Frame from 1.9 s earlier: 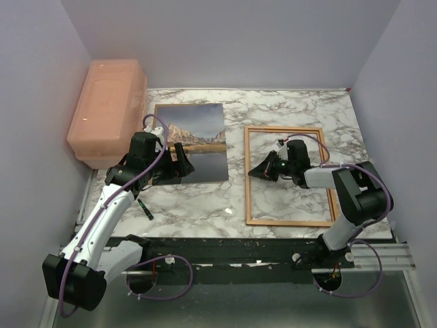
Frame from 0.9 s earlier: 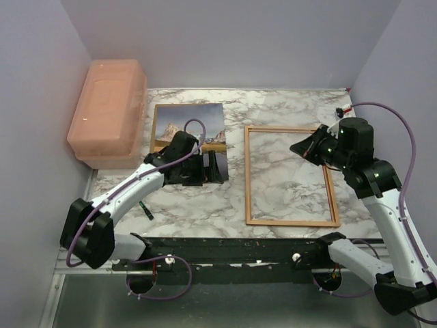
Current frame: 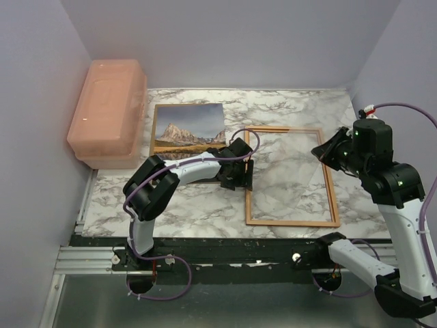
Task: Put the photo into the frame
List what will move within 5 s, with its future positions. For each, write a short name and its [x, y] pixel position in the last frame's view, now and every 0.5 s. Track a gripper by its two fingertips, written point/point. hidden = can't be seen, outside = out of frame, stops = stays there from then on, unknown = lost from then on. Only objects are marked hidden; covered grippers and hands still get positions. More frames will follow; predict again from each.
wooden picture frame: [288, 176] [281, 177] [274, 178] [259, 182] [250, 185] stops
clear glass pane: [303, 156] [300, 163] [296, 170] [286, 174] [276, 175] [268, 172] [260, 170] [257, 175] [255, 176] stops
robot's left gripper: [235, 189]/[251, 189] [245, 189]/[245, 189] [234, 181]/[235, 181] [209, 187]/[210, 187] [204, 193]/[207, 194] [197, 187]/[211, 187] [190, 194]/[202, 192] [196, 193]/[204, 192] [199, 196]/[204, 195] stops
robot's right gripper: [316, 150]/[316, 150] [318, 159]/[318, 159] [312, 169]/[313, 170] [298, 175]/[298, 175] [294, 174]/[294, 174] [290, 170]/[290, 170] [278, 163]/[278, 163] [273, 171]/[274, 171] [272, 170]/[272, 170] [269, 171]/[269, 171] [267, 170]/[267, 170]

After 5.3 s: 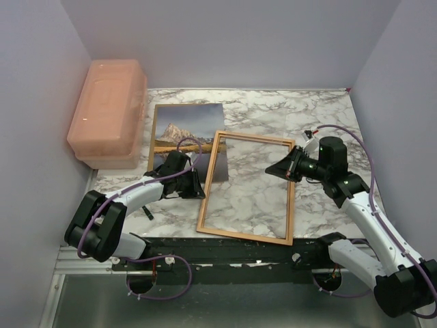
robot's right gripper: [267, 170]/[267, 170] [266, 170]/[266, 170] [266, 171]/[266, 171] [268, 172]/[268, 172] [264, 169]/[264, 169] [264, 168]/[264, 168] [264, 169]/[264, 169] [263, 169]/[263, 169] [264, 172]/[264, 172] [270, 174]/[270, 175] [272, 178]/[272, 178]

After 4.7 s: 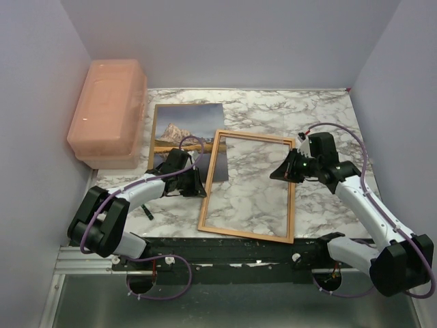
robot's left gripper: [203, 195]/[206, 194] [204, 195]/[206, 194] [204, 194]/[206, 194] [204, 194]/[206, 194] [204, 194]/[206, 194] [204, 194]/[206, 194] [204, 194]/[206, 194] [204, 194]/[206, 194] [199, 196]/[209, 195] [203, 196]/[211, 195] [211, 199]/[215, 198]
robot's right gripper: [271, 176]/[272, 176] [271, 178]/[274, 179] [268, 181]/[278, 185] [265, 181]/[281, 188] [263, 186]/[282, 192] [266, 188]/[287, 194] [269, 188]/[291, 194] [270, 188]/[291, 194] [270, 184]/[292, 191] [268, 182]/[288, 189] [266, 180]/[286, 187]

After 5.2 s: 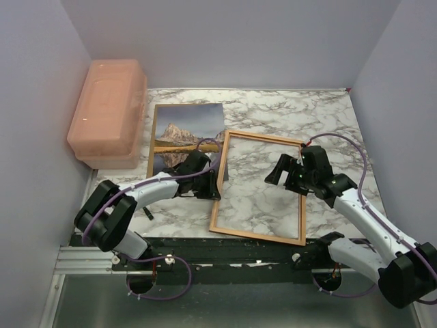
wooden picture frame: [261, 187] [271, 185] [274, 185] [277, 185] stops
clear glass pane: [261, 187] [271, 185] [274, 185] [277, 185] stops
robot's left gripper: [216, 198]/[220, 197] [228, 199]/[232, 198] [233, 200]/[242, 198] [229, 189]/[245, 187] [197, 177]/[213, 171] [178, 161]/[197, 157] [163, 161]/[184, 157] stops
robot's right gripper: [266, 179]/[286, 187] [267, 180]/[286, 187] [268, 181]/[287, 189] [268, 182]/[287, 189] [264, 189]/[281, 197] [257, 186]/[273, 195] [226, 179]/[243, 185] [208, 159]/[225, 165] [213, 163]/[231, 168] [209, 163]/[227, 169] [208, 161]/[225, 168]

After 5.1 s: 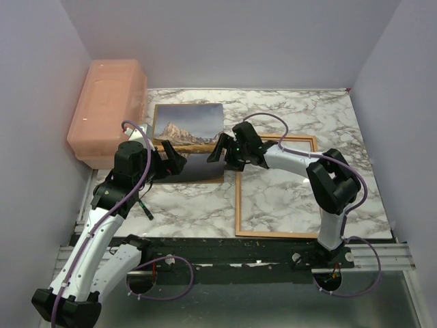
mountain landscape photo: [188, 143] [187, 143] [186, 142] [185, 142] [196, 149] [214, 174] [214, 178] [214, 176] [240, 187] [252, 201] [251, 205]
robot's left gripper: [163, 163]/[185, 159] [164, 163]/[185, 159] [164, 163]/[186, 159] [164, 164]/[186, 160] [168, 165]/[189, 161] [178, 167]/[198, 164] [184, 169]/[203, 166] [184, 171]/[204, 167] [185, 171]/[204, 168] [186, 172]/[205, 169] [188, 176]/[207, 173]
robot's right gripper: [208, 161]/[224, 168] [208, 167]/[219, 174] [203, 165]/[212, 173] [204, 169]/[205, 170] [215, 166]/[215, 167] [243, 204]/[247, 206] [246, 207]/[258, 211] [247, 197]/[247, 198] [284, 152]/[284, 152] [319, 129]/[319, 130] [278, 166]/[284, 167]

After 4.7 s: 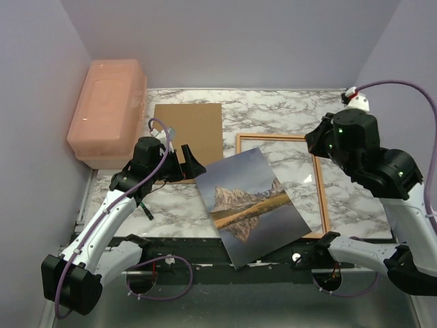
mountain landscape photo: [251, 205] [251, 205] [250, 205] [248, 203] [247, 201] [231, 187] [229, 189] [230, 188] [229, 190] [229, 186] [231, 170]
robot's left gripper: [186, 172]/[205, 169] [187, 192]/[205, 187] [199, 200]/[211, 194] [210, 191]/[212, 189] [209, 180]/[209, 180] [198, 167]/[199, 167] [196, 172]/[196, 172] [196, 171]/[196, 171] [187, 175]/[201, 166] [170, 163]/[188, 158] [170, 161]/[189, 158]
robot's right gripper: [307, 135]/[308, 135] [268, 179]/[274, 180] [252, 181]/[266, 185] [249, 181]/[267, 185] [234, 174]/[255, 177] [196, 192]/[221, 186] [198, 201]/[220, 196] [214, 197]/[218, 196] [213, 196]/[213, 196] [213, 189]/[213, 189] [224, 167]/[224, 167]

